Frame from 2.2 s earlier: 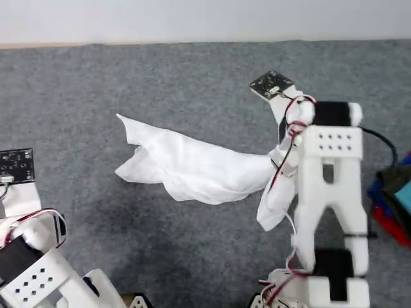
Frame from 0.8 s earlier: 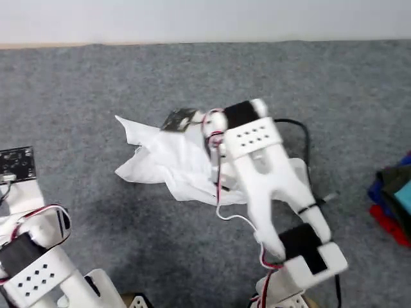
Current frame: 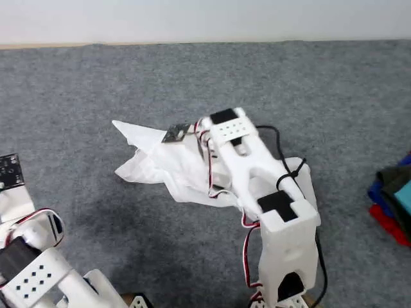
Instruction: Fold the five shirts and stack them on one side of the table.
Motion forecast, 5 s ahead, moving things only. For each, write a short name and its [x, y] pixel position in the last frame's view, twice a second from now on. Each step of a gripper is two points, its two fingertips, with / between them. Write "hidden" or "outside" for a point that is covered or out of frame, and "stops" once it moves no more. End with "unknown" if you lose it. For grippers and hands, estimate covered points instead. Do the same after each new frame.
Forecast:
white printed T-shirt: [218, 171] [218, 170] [218, 171] [219, 172] [220, 172] [228, 170] [232, 171] stops
right gripper: [215, 177]/[227, 167] [218, 154]/[227, 148] [212, 163]/[228, 152] [204, 186]/[217, 177] [212, 170]/[217, 166] [228, 130]/[233, 125] [267, 125]/[273, 119] [306, 141]/[314, 135] [270, 133]/[286, 121] [217, 127]/[235, 114] [205, 131]/[222, 118]

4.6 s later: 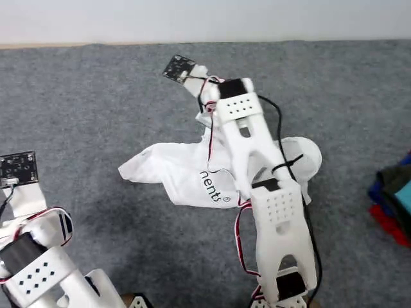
white printed T-shirt: [232, 173] [232, 173] [232, 173] [232, 173] [232, 173] [232, 172] [230, 166] [229, 158] [232, 159] [234, 162] [235, 164]
left gripper: [55, 235]/[60, 234] [55, 235]/[60, 234] [55, 235]/[60, 234] [55, 235]/[60, 234] [55, 235]/[60, 234] [55, 235]/[60, 234] [55, 235]/[60, 234] [64, 220]/[69, 219] [85, 189]/[90, 189] [102, 178]/[109, 180] [103, 183]/[117, 193]
right gripper: [206, 126]/[225, 112] [205, 133]/[222, 120] [203, 127]/[217, 112] [204, 132]/[220, 118] [205, 136]/[219, 125] [206, 129]/[212, 124] [213, 99]/[219, 93] [235, 67]/[242, 59] [258, 69]/[267, 61] [264, 79]/[272, 71] [262, 85]/[270, 78]

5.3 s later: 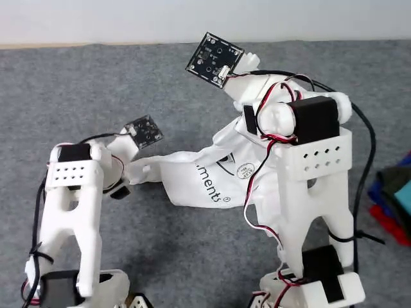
white printed T-shirt: [235, 164] [235, 163] [234, 163] [233, 162] [233, 162] [233, 162] [232, 162] [223, 148] [210, 140] [198, 148] [217, 145]
left gripper: [94, 173]/[117, 187] [97, 162]/[121, 178] [103, 156]/[126, 173] [106, 150]/[125, 166] [120, 158]/[128, 164] [125, 157]/[129, 160] [125, 151]/[130, 154] [106, 99]/[111, 104] [78, 59]/[84, 66] [41, 81]/[42, 102] [47, 122]/[50, 142]
right gripper: [262, 85]/[270, 78] [261, 84]/[269, 76] [260, 83]/[268, 75] [259, 82]/[268, 74] [259, 82]/[268, 74] [259, 82]/[268, 74] [259, 82]/[268, 74] [300, 83]/[310, 76] [328, 93]/[342, 88] [324, 57]/[337, 43] [333, 28]/[346, 8]

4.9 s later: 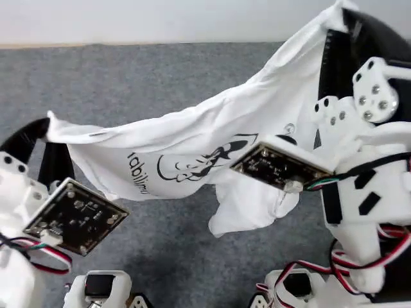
white printed T-shirt: [217, 144] [216, 147] [221, 142] [221, 142] [221, 139] [220, 140] [218, 164] [216, 188] [203, 172] [196, 164] [184, 146]
left gripper: [49, 121]/[51, 141] [39, 127]/[42, 145] [42, 129]/[45, 146] [33, 133]/[37, 147] [25, 134]/[30, 147] [18, 131]/[23, 145] [10, 144]/[16, 156] [2, 156]/[8, 166] [38, 143]/[45, 152] [59, 131]/[65, 137] [12, 93]/[15, 102]
right gripper: [330, 30]/[343, 9] [349, 15]/[365, 1] [322, 12]/[338, 9] [341, 18]/[357, 19] [352, 15]/[370, 17] [354, 10]/[375, 10] [365, 63]/[391, 58] [377, 115]/[407, 106] [312, 84]/[326, 71] [297, 69]/[306, 60] [320, 72]/[332, 62]

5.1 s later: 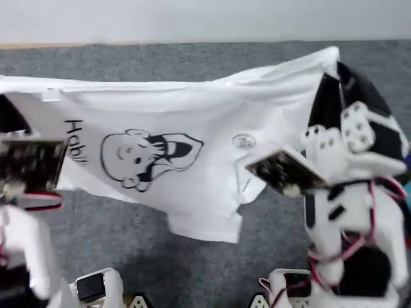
white printed T-shirt: [182, 141] [174, 175] [197, 182] [212, 178] [214, 172] [212, 167] [213, 186] [214, 205] [202, 190] [202, 172] [203, 159]
left gripper: [0, 85]/[1, 94] [0, 118]/[0, 128] [0, 133]/[4, 145] [0, 136]/[9, 148] [3, 134]/[15, 146] [7, 133]/[21, 146] [4, 146]/[20, 160] [2, 159]/[18, 174] [46, 139]/[57, 148] [78, 118]/[86, 124] [101, 95]/[108, 100]
right gripper: [326, 73]/[338, 62] [330, 110]/[345, 105] [356, 101]/[376, 94] [359, 85]/[383, 69] [344, 74]/[366, 50] [328, 64]/[347, 35] [335, 108]/[357, 78] [342, 151]/[367, 120] [291, 109]/[301, 93] [277, 75]/[284, 66] [281, 51]/[287, 44]

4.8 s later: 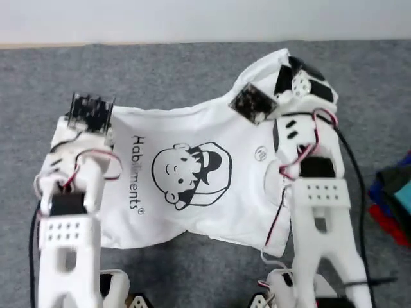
white printed T-shirt: [202, 167] [205, 146] [206, 136] [207, 125] [209, 130] [211, 145] [211, 156] [209, 161] [209, 166] stops
left gripper: [96, 108]/[103, 114] [108, 74]/[115, 79] [111, 66]/[118, 70] [114, 57]/[120, 61] [117, 75]/[122, 78] [119, 110]/[124, 114] [120, 136]/[125, 140] [116, 146]/[121, 150] [112, 164]/[117, 167] [112, 165]/[117, 168] [100, 168]/[111, 172]
right gripper: [283, 65]/[290, 57] [277, 30]/[283, 23] [277, 25]/[282, 18] [276, 19]/[281, 12] [279, 37]/[283, 31] [283, 70]/[288, 64] [285, 101]/[291, 97] [282, 132]/[288, 127] [279, 181]/[285, 177] [278, 188]/[284, 184] [280, 186]/[290, 179]

